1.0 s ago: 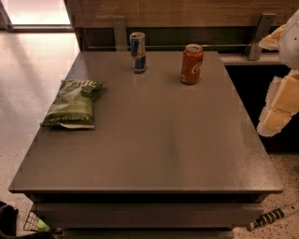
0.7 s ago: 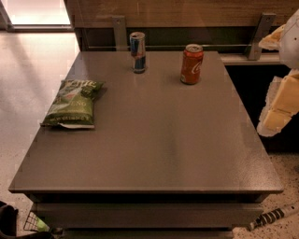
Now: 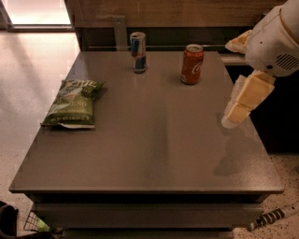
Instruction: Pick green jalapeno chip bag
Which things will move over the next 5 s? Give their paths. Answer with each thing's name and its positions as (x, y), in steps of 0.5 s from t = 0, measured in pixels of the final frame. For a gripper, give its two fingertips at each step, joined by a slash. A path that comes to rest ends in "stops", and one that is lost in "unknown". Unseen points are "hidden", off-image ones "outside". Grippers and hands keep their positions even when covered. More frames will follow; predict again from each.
robot gripper: (227, 125)/(227, 46) (189, 117)/(190, 46) (157, 114)/(158, 47) (136, 113)/(138, 49) (123, 106)/(125, 46) (107, 107)/(111, 51) (90, 107)/(97, 56) (76, 121)/(85, 70) (63, 130)/(75, 80) (63, 123)/(71, 94) (63, 119)/(68, 102)

